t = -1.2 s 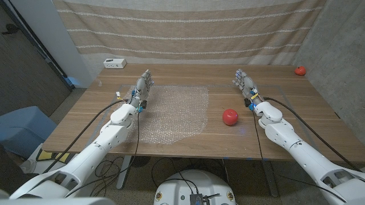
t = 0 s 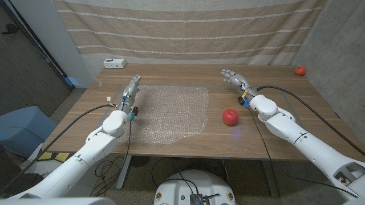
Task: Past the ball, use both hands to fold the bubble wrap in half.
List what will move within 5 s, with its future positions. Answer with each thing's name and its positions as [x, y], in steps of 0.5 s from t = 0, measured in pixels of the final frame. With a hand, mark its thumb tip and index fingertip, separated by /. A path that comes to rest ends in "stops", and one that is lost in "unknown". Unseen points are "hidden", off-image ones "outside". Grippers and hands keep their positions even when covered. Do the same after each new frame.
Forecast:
left robot hand: [139, 89]/[140, 76] [131, 91]/[132, 82] [123, 93]/[120, 90] [117, 99]/[108, 99] [110, 107]/[99, 108] [105, 116]/[91, 116] [103, 122]/[87, 123] [104, 124]/[90, 126] [106, 126]/[93, 129] [112, 123]/[103, 126] [119, 118]/[115, 122]
right robot hand: [224, 80]/[222, 71] [217, 81]/[213, 75] [209, 83]/[206, 78] [203, 87]/[200, 81] [196, 91]/[193, 85] [193, 94]/[191, 87] [193, 95]/[192, 89] [194, 96]/[193, 90] stops

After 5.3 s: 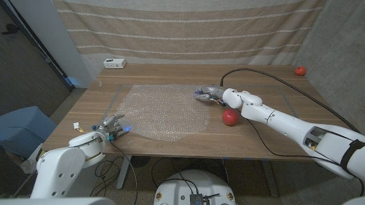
clear bubble wrap sheet: [164, 110] [165, 109] [166, 108] [169, 107] [174, 106] [178, 106] [182, 107] [186, 108] [189, 110] stops
left robot hand: [124, 116]/[121, 120] [125, 111]/[123, 115] [126, 106]/[124, 110] [132, 101]/[131, 103] [148, 95]/[149, 93] [163, 89]/[166, 83] [175, 92]/[178, 85] [186, 97]/[188, 89] [197, 102]/[199, 93] [198, 106]/[200, 99] [200, 110]/[203, 99]
right robot hand: [194, 97]/[194, 92] [194, 97]/[194, 92] [194, 98]/[195, 93] [195, 98]/[195, 93] [195, 98]/[195, 93] [195, 98]/[195, 93] [198, 97]/[197, 92] [201, 97]/[200, 91] [205, 96]/[202, 89] [208, 89]/[207, 84] [211, 81]/[212, 75]

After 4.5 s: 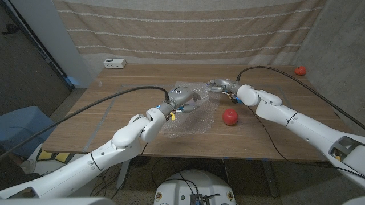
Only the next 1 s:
left robot hand: [198, 106]/[200, 99] [200, 110]/[203, 99] [206, 102]/[206, 89]
right robot hand: [208, 89]/[207, 84] [211, 81]/[212, 75] [216, 71]/[216, 65]

